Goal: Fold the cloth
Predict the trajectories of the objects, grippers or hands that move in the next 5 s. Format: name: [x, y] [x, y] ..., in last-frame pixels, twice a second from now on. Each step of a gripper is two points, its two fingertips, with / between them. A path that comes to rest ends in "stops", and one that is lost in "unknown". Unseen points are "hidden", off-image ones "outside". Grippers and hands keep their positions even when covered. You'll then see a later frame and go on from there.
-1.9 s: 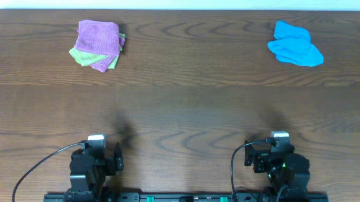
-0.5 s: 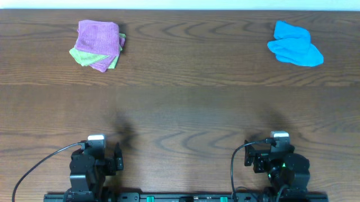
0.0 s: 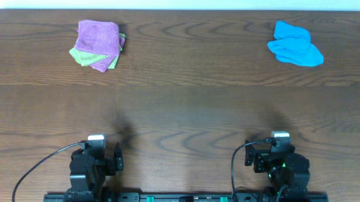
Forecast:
blue cloth: [295, 46] [295, 46] [295, 46] [295, 46] [295, 46] [295, 46] [295, 46] [293, 46] [284, 51] [239, 76] [182, 119]
robot's right gripper: [246, 141]/[274, 140] [251, 134]/[279, 136] [279, 81]/[310, 90] [298, 47]/[326, 60] [293, 42]/[317, 53] [291, 38]/[311, 46] [290, 43]/[303, 49] [299, 43]/[299, 43] [292, 40]/[292, 40] [241, 67]/[241, 67] [181, 112]/[181, 112]

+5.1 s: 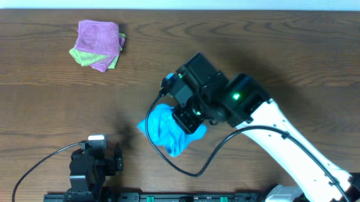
blue cloth: [170, 128] [175, 99] [178, 87] [178, 87] [178, 87] [178, 87] [178, 87] [178, 87] [180, 88] [189, 88] [193, 88]
robot's left gripper: [90, 145]/[118, 145] [90, 145]/[118, 145] [90, 145]/[118, 145] [91, 145]/[119, 145] [92, 144]/[120, 145] [93, 144]/[121, 145] [93, 144]/[121, 145] [93, 144]/[121, 145] [106, 138]/[132, 143] [127, 135]/[149, 146] [132, 130]/[151, 131]
robot's right gripper: [174, 118]/[174, 118] [183, 70]/[196, 63] [206, 73]/[232, 64] [175, 92]/[194, 83] [170, 102]/[186, 94] [171, 96]/[186, 89] [175, 97]/[185, 92] [183, 92]/[183, 92] [203, 81]/[203, 81] [236, 83]/[236, 83] [242, 83]/[242, 83]

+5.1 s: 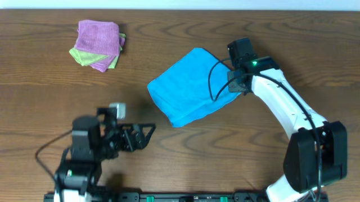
robot's left gripper: [136, 125]/[155, 126] [150, 121]/[167, 114] [163, 125]/[178, 116] [163, 136]/[176, 124] [168, 133]/[181, 120] [174, 131]/[182, 122] [177, 130]/[184, 123] [178, 127]/[183, 122] [177, 126]/[182, 122] [176, 124]/[177, 123] [170, 108]/[170, 108]

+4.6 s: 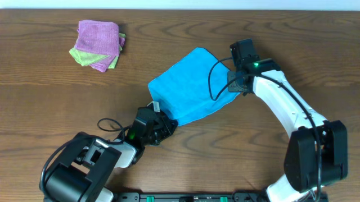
blue cloth: [193, 88] [193, 90] [193, 92] [193, 96] [193, 97] [192, 99] [192, 100] [192, 98] [193, 97] stops
robot's left gripper: [177, 123]/[177, 123] [166, 102]/[166, 102] [159, 101]/[159, 101] [154, 122]/[154, 121] [154, 129]/[154, 129] [151, 108]/[152, 108] [156, 94]/[156, 93] [156, 89]/[156, 89] [158, 81]/[158, 81] [156, 85]/[159, 83] [150, 88]/[156, 85]
robot's right gripper: [241, 83]/[241, 83] [244, 83]/[244, 83] [244, 89]/[244, 89] [245, 113]/[245, 113] [237, 134]/[237, 134] [230, 102]/[230, 102] [229, 92]/[229, 92] [233, 83]/[233, 83] [232, 83]/[232, 83] [229, 83]/[239, 82] [232, 85]/[246, 84]

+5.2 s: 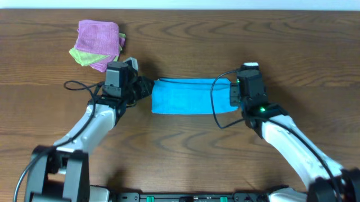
blue cloth: [194, 96] [194, 96] [194, 96] [194, 96] [194, 96] [194, 95] [189, 93] [181, 92] [172, 93] [169, 95] [167, 95]
robot's left gripper: [150, 83]/[153, 82] [161, 88]/[161, 88] [159, 95]/[160, 94] [162, 98]/[162, 98] [162, 98]/[162, 98] [162, 99]/[162, 99] [162, 99]/[162, 99] [162, 99]/[162, 99] [160, 100]/[160, 100] [140, 86]/[140, 86] [130, 84]/[131, 84]
robot's right gripper: [235, 86]/[250, 86] [229, 98]/[244, 105] [224, 109]/[235, 118] [225, 107]/[237, 117] [224, 98]/[233, 107] [227, 95]/[227, 95] [222, 87]/[222, 87] [193, 74]/[193, 74] [169, 84]/[169, 84] [165, 91]/[166, 91] [150, 100]/[160, 96]

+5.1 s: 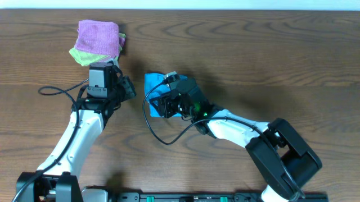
blue cloth: [167, 95] [167, 95] [166, 95] [166, 95] [166, 95] [166, 95] [167, 95] [167, 95] [167, 90] [161, 60] [140, 26]
robot's left gripper: [130, 84]/[131, 84] [126, 84]/[128, 83] [120, 101]/[141, 91] [133, 113]/[151, 103] [141, 124]/[153, 111] [146, 120]/[158, 105] [151, 116]/[161, 100] [155, 109]/[164, 96] [161, 106]/[162, 105] [167, 60]/[167, 60] outside
robot's right gripper: [149, 101]/[160, 96] [146, 103]/[157, 97] [181, 85]/[203, 79] [219, 116]/[245, 105] [229, 142]/[254, 135] stops

